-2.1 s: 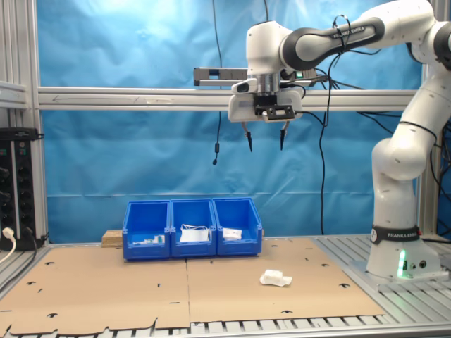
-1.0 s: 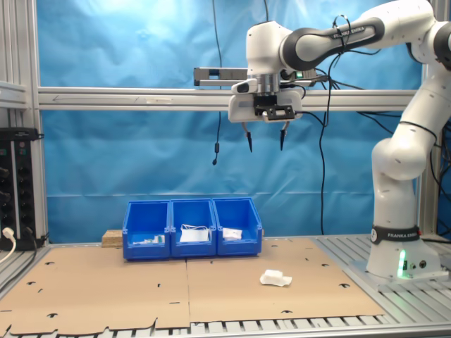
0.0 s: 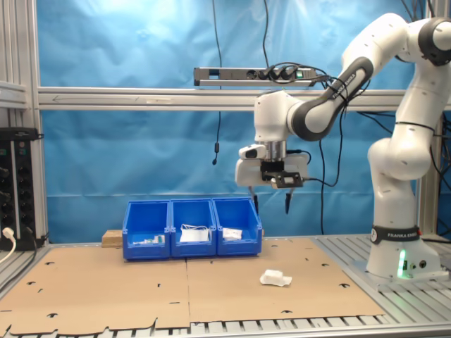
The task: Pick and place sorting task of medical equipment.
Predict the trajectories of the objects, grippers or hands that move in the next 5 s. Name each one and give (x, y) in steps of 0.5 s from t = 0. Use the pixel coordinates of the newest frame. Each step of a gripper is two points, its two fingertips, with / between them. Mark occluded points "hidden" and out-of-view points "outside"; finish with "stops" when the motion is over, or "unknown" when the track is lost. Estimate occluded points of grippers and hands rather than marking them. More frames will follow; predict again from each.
robot gripper: (257, 214)/(287, 213) (261, 239)/(290, 238) (256, 258)/(285, 258) (259, 272)/(288, 272) (261, 280)/(290, 279) stops

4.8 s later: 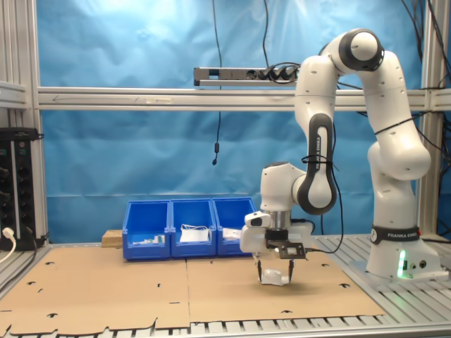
white wrapped gauze roll: (275, 277) (276, 277) (273, 274) (271, 270) (271, 238) (271, 207) (267, 193) (260, 190) (252, 191) (244, 198) (235, 204)
robot gripper: (260, 282)/(290, 282) (264, 282)/(286, 282) (266, 275)/(281, 275) (267, 268)/(276, 268) (266, 235)/(275, 235) (266, 204)/(275, 203) (262, 190)/(270, 189) (254, 187)/(261, 187) (246, 188)/(253, 188) (238, 194)/(245, 195) (230, 200)/(237, 201)

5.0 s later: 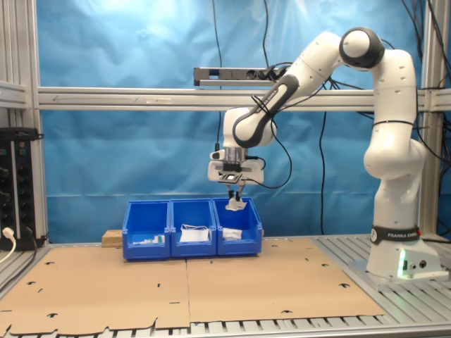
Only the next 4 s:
white wrapped gauze roll: (235, 204) (238, 206) (239, 208) (239, 208) (239, 208) (239, 212) (240, 221) (241, 230) (241, 235)
robot gripper: (230, 200)/(237, 201) (233, 202)/(240, 204) (234, 204)/(241, 205) (234, 204)/(241, 206) (233, 204)/(241, 206) (231, 202)/(242, 203) (226, 196)/(241, 198) (221, 190)/(241, 192) (218, 186)/(240, 189)

